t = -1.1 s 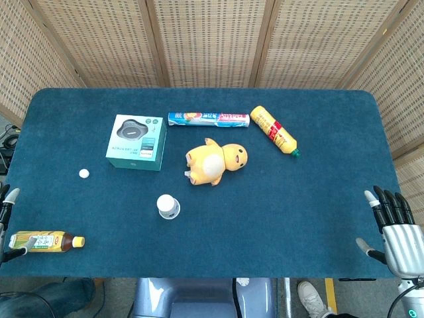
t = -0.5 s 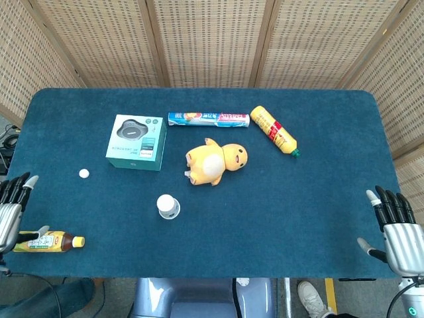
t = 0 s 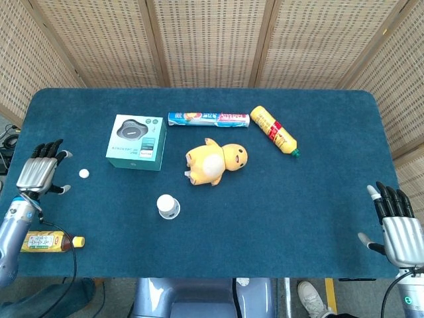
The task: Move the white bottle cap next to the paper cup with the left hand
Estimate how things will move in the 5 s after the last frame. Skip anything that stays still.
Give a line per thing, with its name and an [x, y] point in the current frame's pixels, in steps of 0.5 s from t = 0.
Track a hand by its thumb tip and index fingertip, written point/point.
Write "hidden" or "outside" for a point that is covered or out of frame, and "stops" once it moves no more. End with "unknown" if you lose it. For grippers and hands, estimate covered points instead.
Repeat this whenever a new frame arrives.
white bottle cap: [84, 174] [84, 174] [84, 174] [84, 174] [83, 174] [83, 170] [115, 177] [162, 219] [174, 234] hidden hidden
left robot hand: [69, 187]/[71, 155] [82, 180]/[82, 163] [82, 178]/[83, 165] [84, 179]/[84, 166] [84, 179]/[83, 168] [84, 176]/[84, 164] [114, 183]/[117, 170] [158, 223]/[170, 213] [170, 237]/[183, 229] [169, 234]/[181, 227] [167, 233]/[179, 226]

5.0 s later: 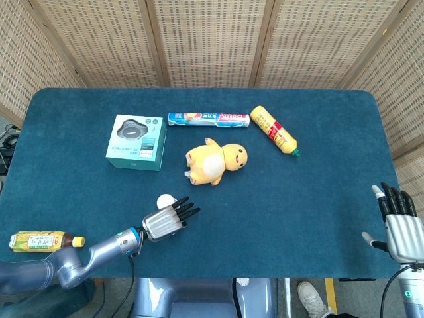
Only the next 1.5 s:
left robot hand: [167, 233]/[179, 226] [164, 233]/[187, 223] [161, 233]/[195, 209] [101, 209]/[108, 163]

